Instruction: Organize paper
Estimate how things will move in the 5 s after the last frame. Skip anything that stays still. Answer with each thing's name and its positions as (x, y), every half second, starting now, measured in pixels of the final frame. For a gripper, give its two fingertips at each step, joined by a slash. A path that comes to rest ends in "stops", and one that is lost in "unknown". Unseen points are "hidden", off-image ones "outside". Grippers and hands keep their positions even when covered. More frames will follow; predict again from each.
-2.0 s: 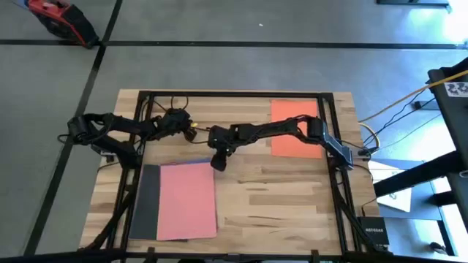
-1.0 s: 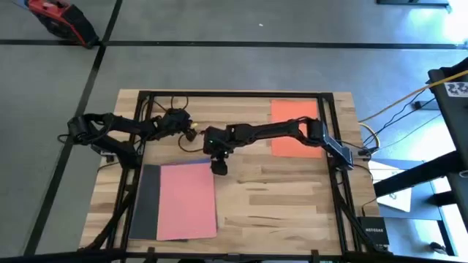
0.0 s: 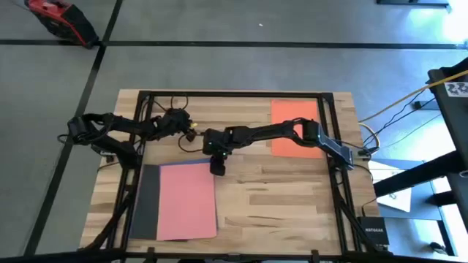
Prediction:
pink paper sheet: (186, 201) (189, 198) (206, 184) (223, 170) (239, 156) (244, 145) stops
right gripper: (210, 162)/(214, 164) (214, 161)/(217, 162) (223, 148)/(227, 149) (233, 135)/(237, 136) (242, 123)/(246, 123) (248, 115)/(252, 115) (247, 114)/(252, 115) (245, 118)/(249, 118) (244, 119)/(249, 119) (245, 117)/(250, 118) (246, 114)/(251, 115)

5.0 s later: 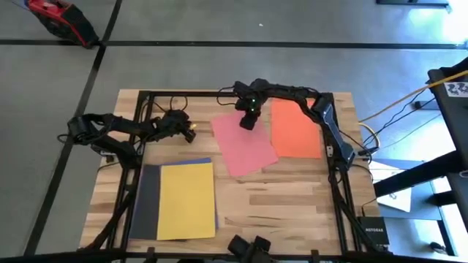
pink paper sheet: (244, 142) (244, 143) (244, 143) (244, 143) (244, 143) (245, 143) (245, 142) (245, 137) (243, 133) (241, 131) (240, 129)
left gripper: (196, 127)/(195, 125) (205, 132)/(207, 123) (210, 132)/(211, 123) (211, 138)/(212, 130) (216, 138)/(215, 133) (220, 130)/(218, 126) (225, 136)/(224, 132) (227, 140)/(227, 135) (227, 137)/(225, 132) stops
right gripper: (246, 114)/(251, 115) (245, 110)/(253, 112) (244, 121)/(253, 123) (251, 128)/(258, 131) (256, 138)/(261, 140) (259, 143)/(263, 145) (260, 144)/(264, 146) (260, 144)/(264, 146) (259, 139)/(263, 144) (258, 131)/(261, 141) (256, 125)/(259, 139)

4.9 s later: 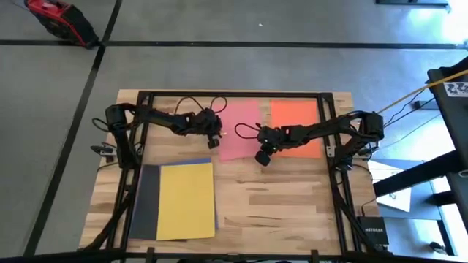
yellow paper sheet: (186, 201) (186, 201) (186, 201) (186, 201) (186, 201) (186, 201) (186, 201) (186, 200) (189, 193) (191, 188) (192, 186)
left gripper: (225, 134)/(222, 131) (225, 132)/(222, 129) (221, 131)/(218, 128) (207, 143)/(210, 140) (205, 162)/(211, 161) (206, 167)/(211, 164) (208, 167)/(212, 163) (208, 164)/(212, 162) (209, 160)/(212, 159) stops

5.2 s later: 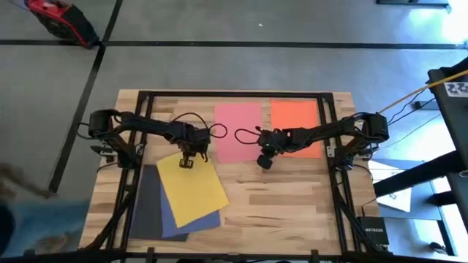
yellow paper sheet: (192, 186) (187, 172) (187, 167) (187, 167) (187, 165) (186, 157) (186, 141) (186, 137) (185, 135) (183, 129) (182, 130)
left gripper: (205, 161)/(208, 160) (203, 151)/(207, 150) (204, 135)/(208, 134) (201, 136)/(204, 134) (192, 149)/(195, 147) (190, 145)/(193, 143) (190, 128)/(193, 126) (187, 129)/(189, 127) (183, 137)/(186, 135) (185, 132)/(188, 131) (191, 152)/(194, 150)

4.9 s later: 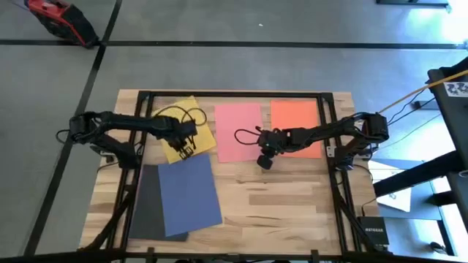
left gripper: (192, 150)/(195, 148) (186, 161)/(189, 159) (183, 159)/(186, 156) (184, 145)/(188, 142) (186, 132)/(189, 128) (190, 128)/(192, 124) (194, 126)/(196, 123) (193, 124)/(195, 121) (196, 125)/(198, 121) (198, 128)/(200, 124) (194, 137)/(197, 133)

